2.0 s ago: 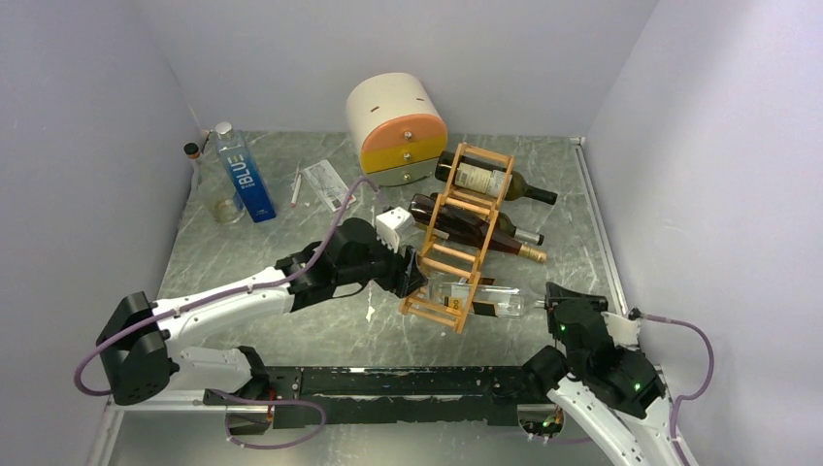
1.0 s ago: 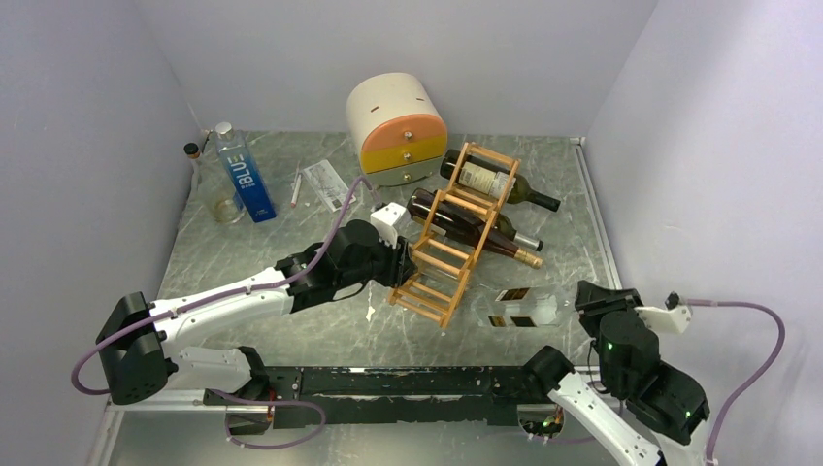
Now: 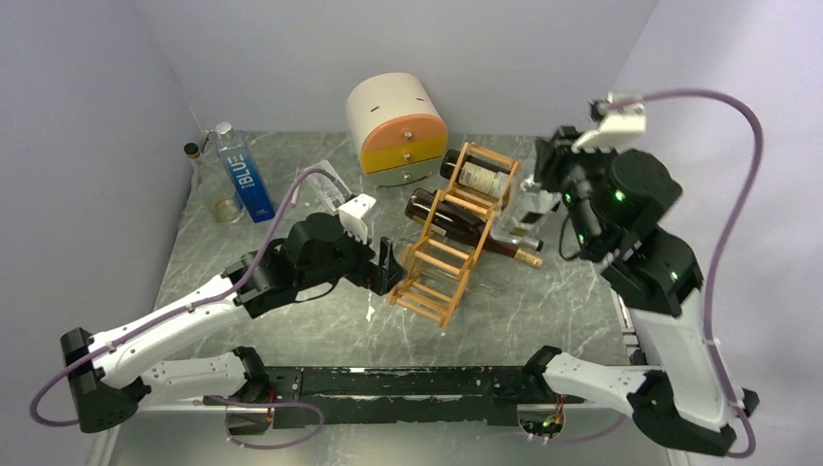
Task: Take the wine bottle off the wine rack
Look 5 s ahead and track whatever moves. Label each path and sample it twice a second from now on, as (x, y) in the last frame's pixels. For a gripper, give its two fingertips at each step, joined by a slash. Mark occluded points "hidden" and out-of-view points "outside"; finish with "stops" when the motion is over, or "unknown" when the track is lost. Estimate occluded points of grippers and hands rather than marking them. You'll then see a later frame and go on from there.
clear square liquor bottle: (534, 200) (415, 163) (366, 229) (345, 256) (345, 256) (345, 256) (342, 256) (258, 238) (219, 223) (201, 212) (201, 212)
robot's left gripper: (376, 254)/(406, 271) (319, 245)/(356, 256) (274, 248)/(312, 252) (279, 253)/(317, 255) (293, 241)/(334, 244) (312, 216)/(349, 220) (331, 217)/(343, 219) (236, 204)/(250, 201) (173, 193)/(185, 187) (162, 182)/(192, 167) (150, 162)/(192, 141)
robot's right gripper: (539, 137)/(555, 137) (381, 91)/(395, 86) (312, 183)/(323, 176) (316, 213)/(326, 206) (312, 185)/(348, 167) (429, 161)/(472, 154) (460, 183)/(504, 178) (454, 188)/(501, 181) (461, 197)/(508, 189) (455, 199)/(502, 191) (464, 201)/(510, 199)

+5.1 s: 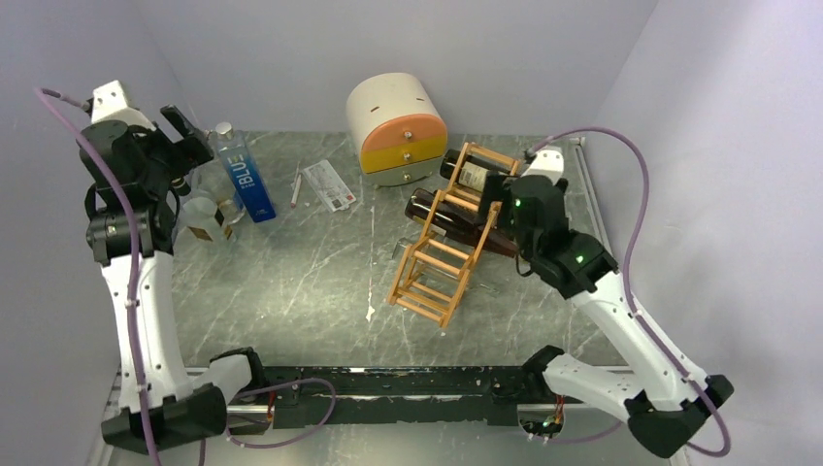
brown bottle with gold foil: (467, 227) (467, 227) (467, 227) (467, 227) (468, 227) (478, 232) (479, 233) (482, 233) (503, 245) (529, 257) (572, 288)
robot's left gripper: (162, 151)/(204, 133) (327, 167)/(358, 177) (380, 215)/(400, 235) (398, 233)/(414, 254) (409, 247)/(423, 268) (410, 251)/(418, 260) (412, 257)/(417, 262) (404, 255)/(411, 257) stops
robot's right gripper: (484, 196)/(528, 201) (540, 218)/(567, 249) (531, 242)/(536, 279) (506, 236)/(505, 269) (510, 241)/(507, 252) (524, 253)/(518, 265) (518, 247)/(513, 259) (529, 249)/(524, 261) (563, 263)/(559, 276) (582, 261)/(582, 274) (607, 269)/(616, 283)

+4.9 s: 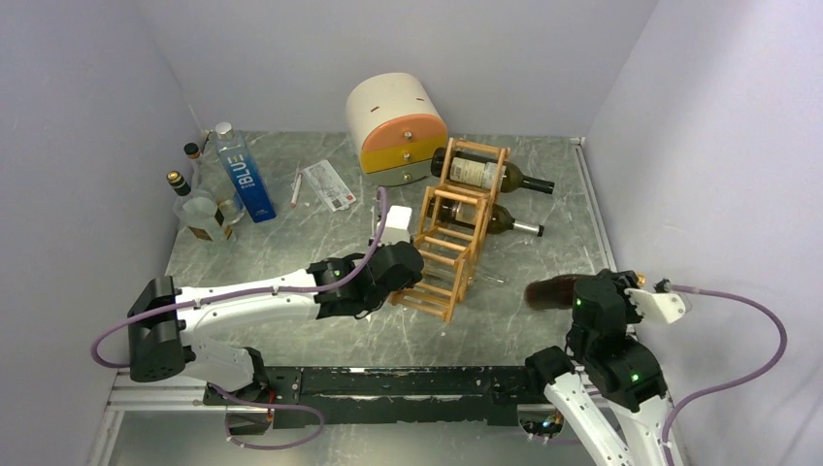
brown bottle with gold foil: (574, 291) (561, 270) (549, 210) (487, 134) (372, 159) (325, 226) (340, 238) (343, 241) (343, 241) (340, 239) (286, 226)
robot's left gripper: (402, 258)/(411, 259) (404, 258)/(414, 260) (389, 261)/(427, 272) (361, 241)/(400, 255) (300, 248)/(340, 254) (298, 264)/(338, 269) (286, 233)/(325, 230) (293, 192)/(333, 193) (318, 187)/(356, 192) (331, 199)/(346, 202) (251, 182)/(264, 181)
robot's right gripper: (609, 270)/(618, 284) (581, 235)/(596, 243) (573, 175)/(591, 179) (496, 70)/(513, 68) (330, 116)/(343, 110) (319, 204)/(328, 195) (324, 213)/(332, 203) (316, 194)/(340, 171) (391, 202)/(425, 177) (467, 212)/(509, 195) (459, 212)/(502, 199)

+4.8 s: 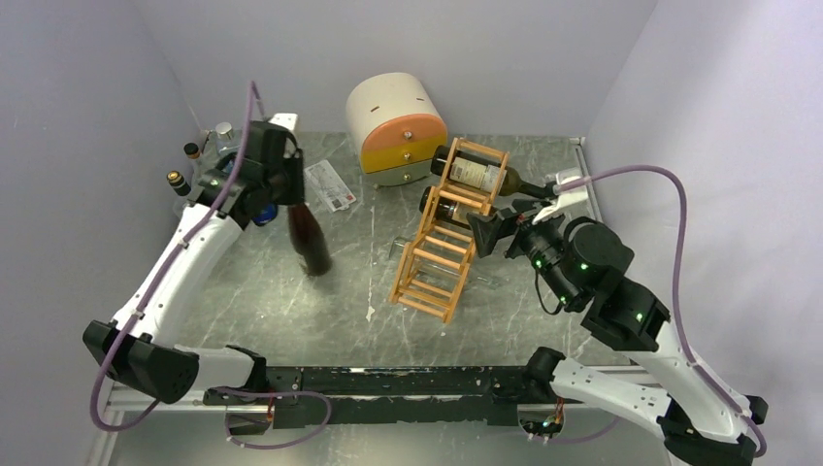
brown bottle with gold foil: (305, 230) (246, 216) (244, 209) stops
green wine bottle with white label: (484, 175) (484, 175) (484, 175) (484, 175) (484, 175) (484, 175) (484, 175) (484, 175) (487, 178) (503, 188) (539, 207)
robot's left gripper: (291, 188)/(303, 189) (221, 179)/(233, 176) (219, 172)/(230, 169) (198, 154)/(235, 144) (257, 140)/(292, 141) (350, 173)/(378, 188) (336, 179)/(365, 194) (334, 177)/(363, 191) (334, 178)/(364, 192) (344, 183)/(372, 199) (363, 194)/(388, 214)
robot's right gripper: (469, 212)/(512, 199) (445, 211)/(489, 202) (460, 201)/(504, 199) (512, 180)/(546, 197) (539, 165)/(553, 199) (537, 162)/(537, 198) (517, 169)/(513, 198) (521, 175)/(516, 193) (526, 184)/(522, 194) (543, 199)/(538, 208) (580, 223)/(574, 232)

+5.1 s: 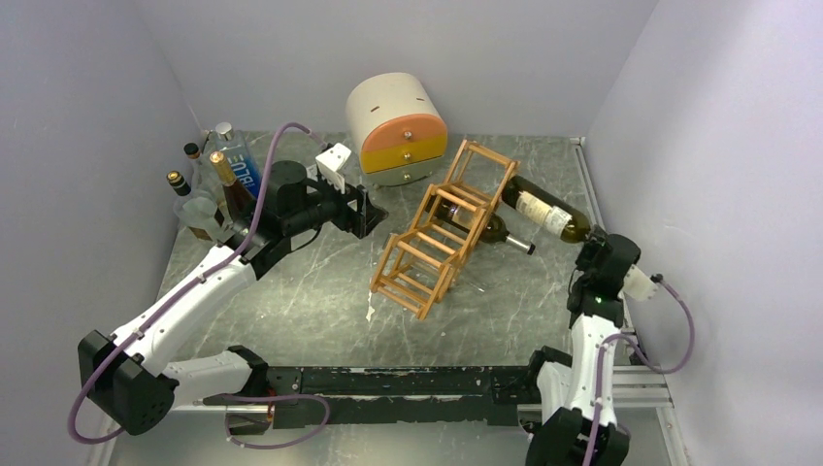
green wine bottle with white label: (550, 212) (581, 200) (589, 144) (480, 105) (350, 162) (322, 217) (331, 229) (332, 228) (332, 228) (324, 230) (275, 246)
robot's left gripper: (364, 194)/(388, 213) (368, 200)/(393, 219) (395, 246)/(415, 260) (400, 257)/(425, 272) (316, 247)/(350, 256) (283, 256)/(319, 260) (286, 267)/(323, 269) (285, 254)/(325, 254) (288, 201)/(330, 201) (316, 189)/(333, 191) (262, 209)/(276, 209)
robot's right gripper: (597, 228)/(591, 238) (631, 199)/(636, 210) (633, 121)/(643, 129) (487, 52)/(497, 52) (322, 115)/(333, 108) (300, 189)/(310, 180) (311, 203)/(320, 195) (307, 169)/(342, 150) (450, 140)/(492, 135) (460, 174)/(502, 167) (453, 183)/(494, 176)

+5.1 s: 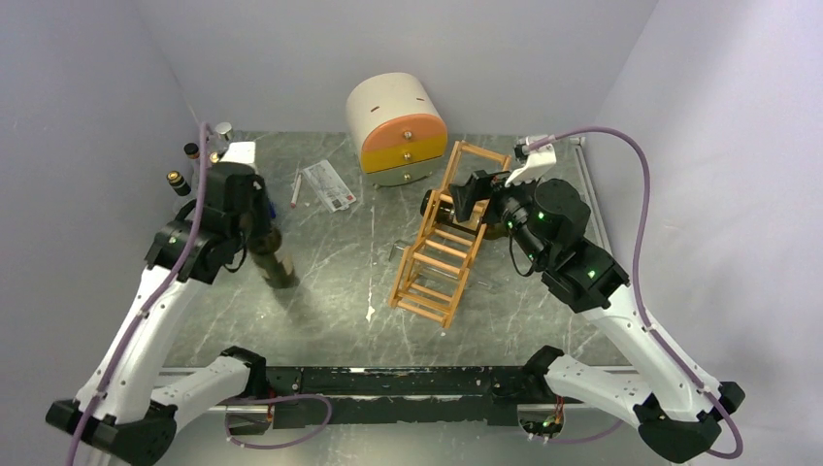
green wine bottle with white label: (267, 248) (206, 255) (190, 245) stops
slim transparent glass bottle: (438, 265) (438, 265) (438, 265) (438, 265) (438, 265) (438, 265) (438, 265) (440, 266) (442, 269) (444, 272) (460, 274)
robot's left gripper: (250, 213)/(264, 212) (170, 226)/(183, 219) (152, 219)/(163, 210) (132, 222)/(167, 190) (171, 162)/(216, 146) (321, 177)/(346, 186) (388, 242)/(408, 259) (412, 268)/(426, 279) (415, 273)/(431, 284) (405, 263)/(421, 272) (410, 261)/(418, 265)
robot's right gripper: (452, 184)/(492, 176) (445, 186)/(485, 176) (443, 190)/(482, 180) (437, 193)/(475, 182) (473, 191)/(518, 189) (529, 211)/(566, 231) (506, 264)/(520, 299) (490, 269)/(495, 304) (480, 269)/(480, 293) (488, 275)/(486, 285) (512, 280)/(509, 291)

